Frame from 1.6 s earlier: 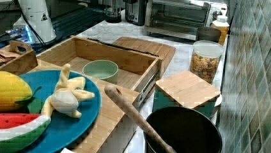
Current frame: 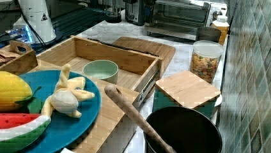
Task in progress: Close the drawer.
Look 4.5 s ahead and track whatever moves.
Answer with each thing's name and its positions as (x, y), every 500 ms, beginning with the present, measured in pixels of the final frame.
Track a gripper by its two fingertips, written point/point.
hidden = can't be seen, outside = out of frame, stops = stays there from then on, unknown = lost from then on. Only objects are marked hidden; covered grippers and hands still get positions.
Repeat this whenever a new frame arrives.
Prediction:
wooden drawer with black handle: (101, 72) (101, 72) (101, 72) (101, 72) (97, 75) (93, 78) (84, 86) (66, 99) (61, 103) (60, 105)
light green bowl: (100, 73) (100, 73) (100, 73) (100, 73) (97, 76) (93, 79) (90, 81) hidden hidden hidden
black robot gripper: outside outside (130, 46)/(132, 46) (128, 50)/(131, 50) (124, 53)/(127, 54) (120, 57)/(122, 57) (112, 63)/(115, 63) (100, 74)/(103, 74) (96, 77)/(98, 78) (94, 79)/(97, 79)

